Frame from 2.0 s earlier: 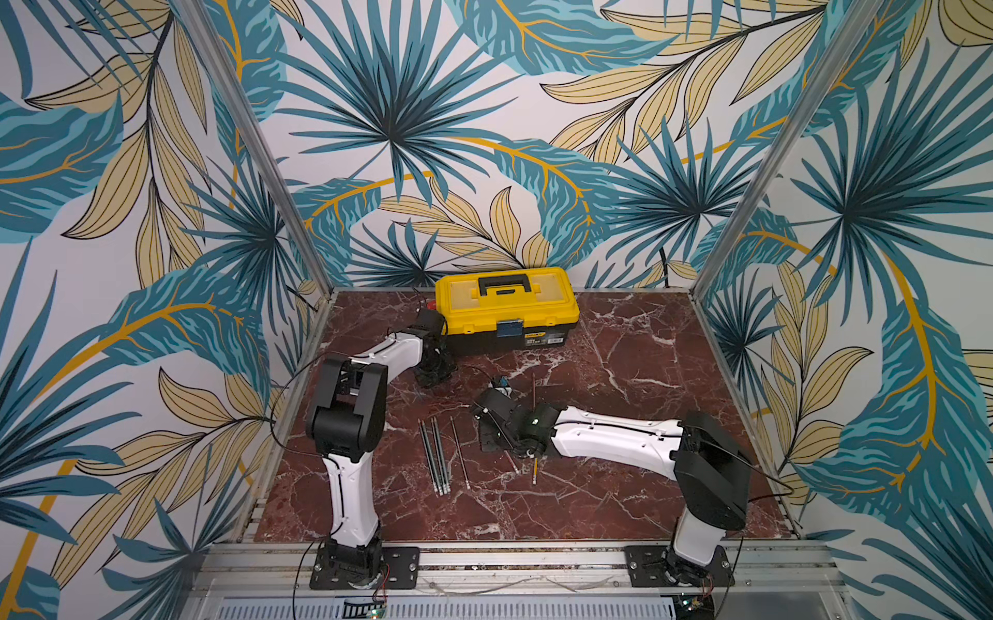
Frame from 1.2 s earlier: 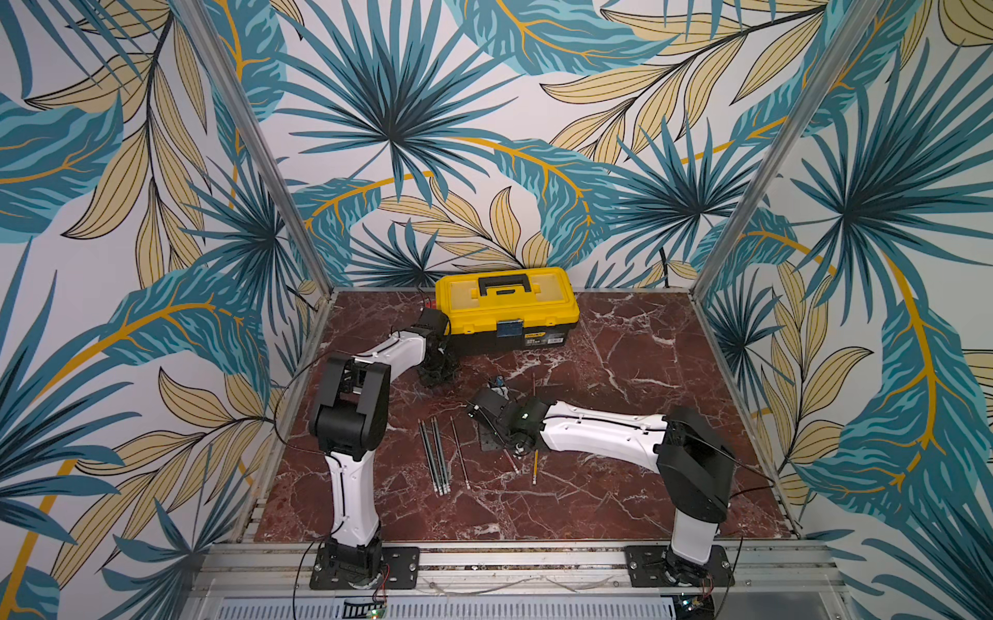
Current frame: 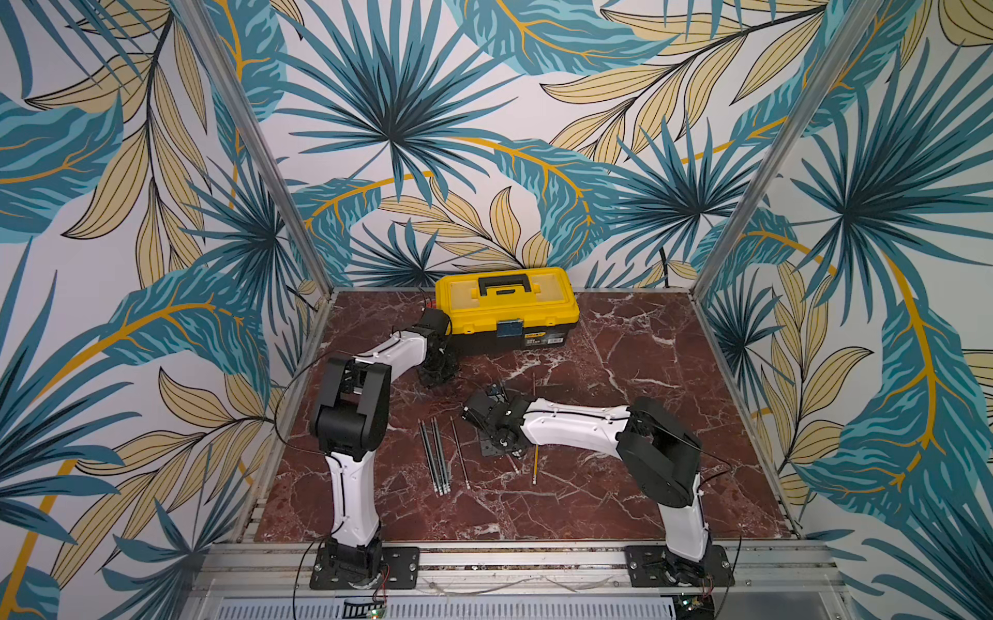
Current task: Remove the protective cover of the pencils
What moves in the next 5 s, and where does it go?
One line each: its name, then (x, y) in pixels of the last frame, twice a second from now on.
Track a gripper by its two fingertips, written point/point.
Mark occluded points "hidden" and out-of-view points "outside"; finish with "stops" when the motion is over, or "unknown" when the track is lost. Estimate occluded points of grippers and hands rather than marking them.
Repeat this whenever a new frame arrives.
red pencil: (504, 439) (502, 439) (496, 440) (493, 441) (487, 432) (483, 427) (480, 423) (476, 419) stops
robot's left gripper: (448, 381)/(451, 379) (446, 381)/(451, 379) (445, 380)/(451, 377) (445, 373)/(451, 370) (458, 374)/(463, 370) (462, 370)/(468, 364) (469, 367)/(475, 361) (467, 368)/(474, 363) (469, 370)/(475, 366) (472, 375)/(477, 371) (477, 375)/(479, 374)
robot's right gripper: (494, 442)/(502, 440) (494, 443)/(501, 441) (494, 442)/(496, 442) (492, 443)/(494, 443) (484, 429)/(485, 429) (482, 423)/(483, 423) (483, 416)/(484, 416) (476, 418)/(477, 418) (477, 416)/(478, 416) stops

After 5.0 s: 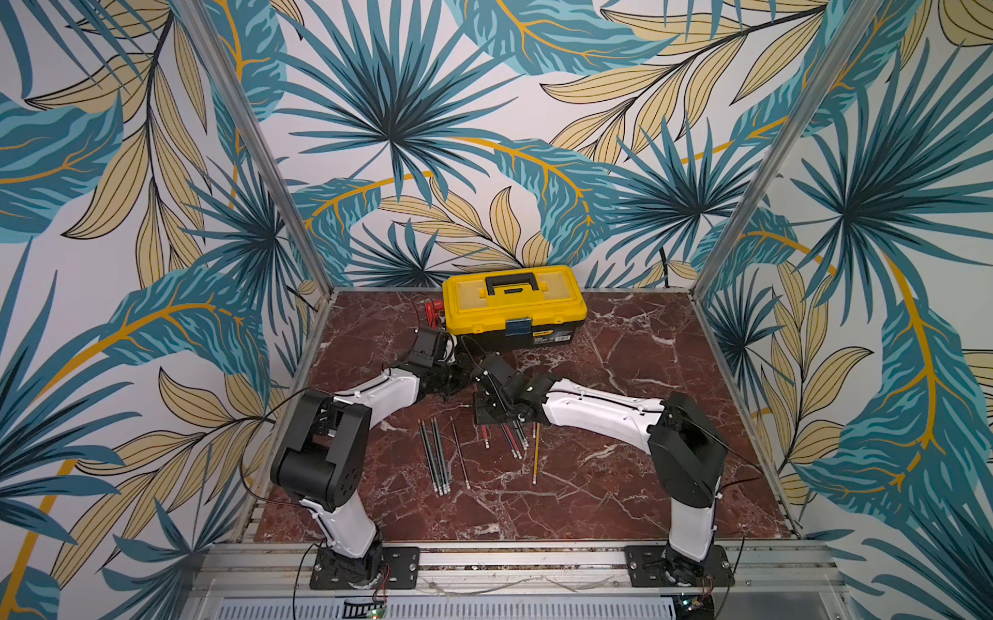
red pencil: (478, 411) (478, 415) (477, 422) (473, 427) (469, 451) (469, 451) (468, 451) (466, 453) (467, 437) (469, 445) (469, 449)
robot's left gripper: (477, 375)/(479, 374) (478, 378)/(480, 377) (476, 387)/(478, 386) (471, 395)/(473, 394) (453, 374)/(455, 373) (458, 374)/(460, 373) (460, 373)/(462, 372) (459, 379)/(461, 377) stops
robot's right gripper: (479, 410)/(480, 410) (479, 414)/(480, 414) (478, 422)/(479, 422) (474, 429)/(475, 429) (463, 458)/(464, 458) (467, 456)/(468, 456) (468, 454)/(469, 454) (464, 453)/(471, 452) (466, 435)/(477, 434) (469, 445)/(479, 444) (476, 444)/(487, 443)

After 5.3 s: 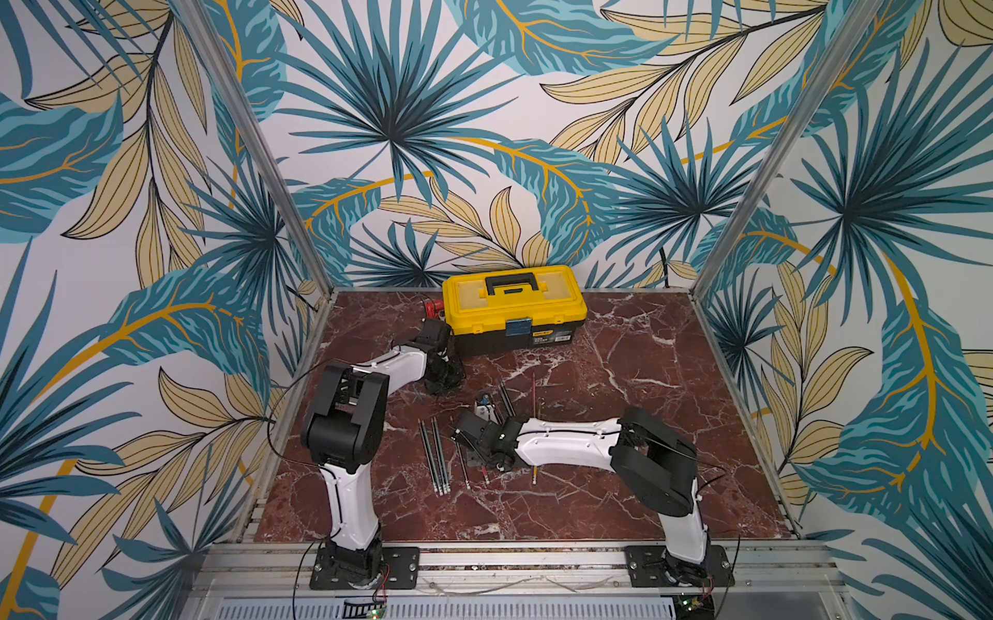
robot's right gripper: (475, 447)/(487, 446) (460, 453)/(466, 452) (465, 451)/(466, 451) (459, 452)/(472, 451) (469, 451)/(483, 450) (473, 450)/(478, 449) (473, 450)/(478, 450) (486, 435)/(495, 434) (496, 432)/(505, 431) stops

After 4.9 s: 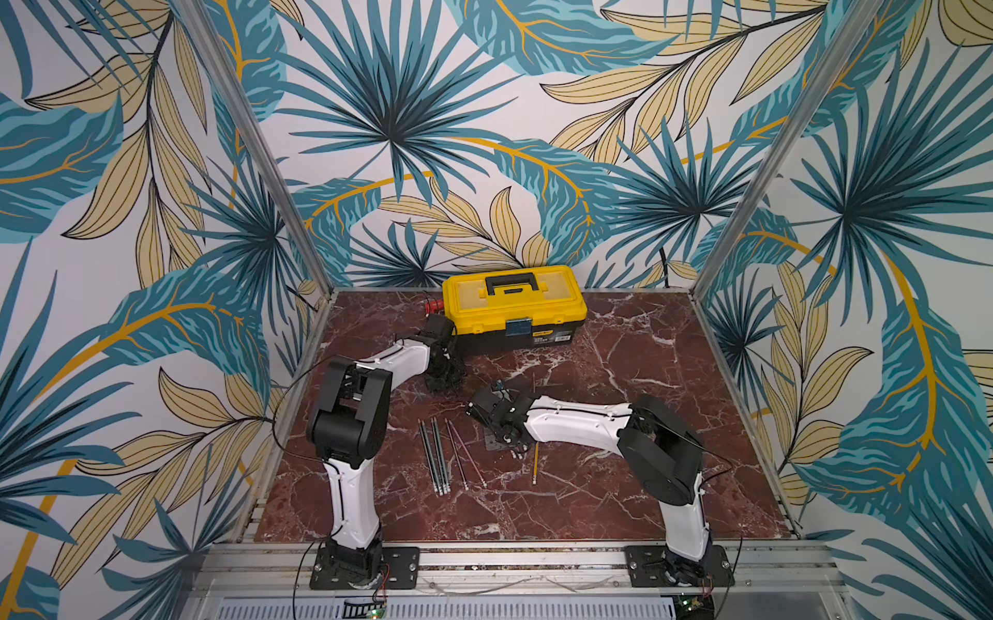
black pencil: (504, 425) (498, 425) (495, 426) (493, 428) (490, 425) (485, 421) stops
robot's left gripper: (456, 384)/(461, 382) (454, 383)/(460, 380) (454, 383)/(460, 380) (454, 374)/(460, 370) (467, 376)/(473, 372) stops
robot's right gripper: (499, 435)/(507, 433) (494, 433)/(501, 431) (493, 428)/(497, 427) (493, 428)/(494, 428) (489, 423)/(490, 423) (484, 421)/(485, 421) (485, 417)/(486, 416) (483, 413)/(484, 413) stops

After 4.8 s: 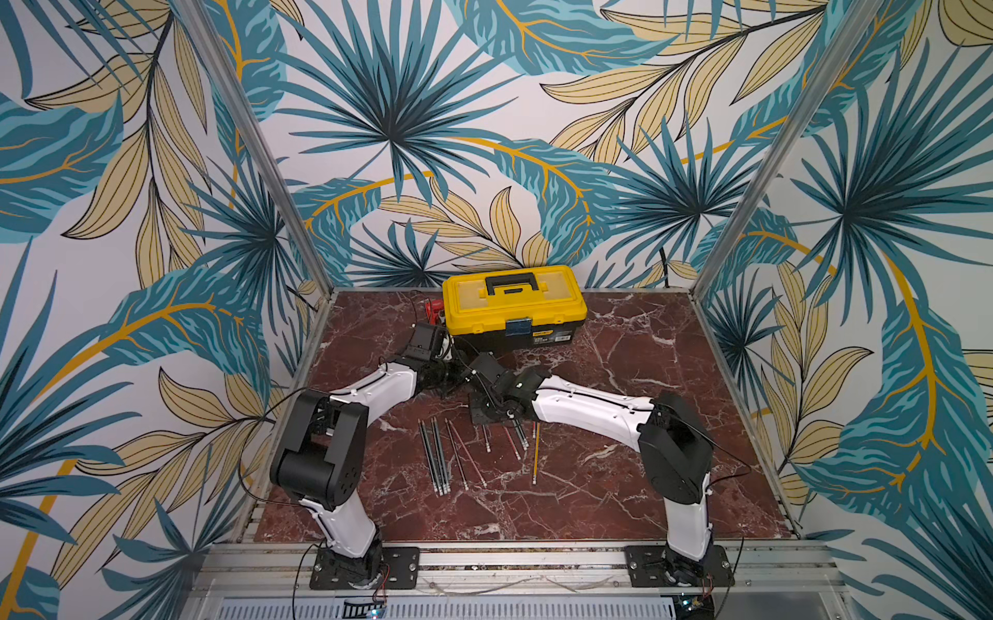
black pencil: (481, 415) (481, 421) (484, 451) stops
robot's right gripper: (478, 411)/(480, 410) (477, 416)/(478, 416) (479, 447)/(481, 447) (481, 448)/(483, 448) (483, 449)/(484, 448) (481, 447)/(485, 446) (481, 446)/(493, 445) (490, 432)/(502, 431) (499, 432)/(509, 431) stops

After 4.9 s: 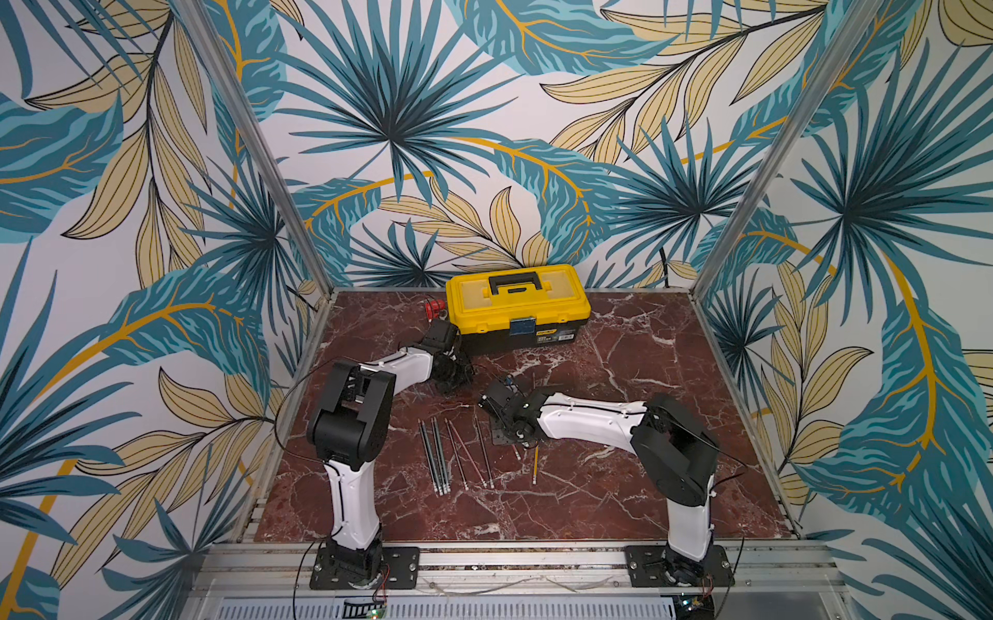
dark red pencil: (511, 425) (507, 426) (503, 427) (501, 428) (501, 426) (500, 424) (501, 426) (503, 429) (504, 431) (503, 428) (493, 414)
robot's left gripper: (469, 382)/(473, 380) (468, 382)/(473, 379) (468, 381)/(472, 378) (468, 368)/(473, 366) (476, 370)/(481, 367) (480, 369)/(487, 365) (462, 356)/(468, 352) (470, 340)/(476, 337) (462, 335)/(468, 330) (466, 354)/(476, 348) (477, 367)/(487, 361)
robot's right gripper: (502, 431)/(511, 429) (500, 431)/(509, 429) (498, 428)/(503, 428) (499, 429)/(500, 429) (500, 423)/(501, 423) (498, 421)/(499, 421) (499, 425)/(500, 425) (503, 428)/(504, 428) (503, 430)/(504, 430) (500, 428)/(500, 428) (490, 413)/(491, 413)

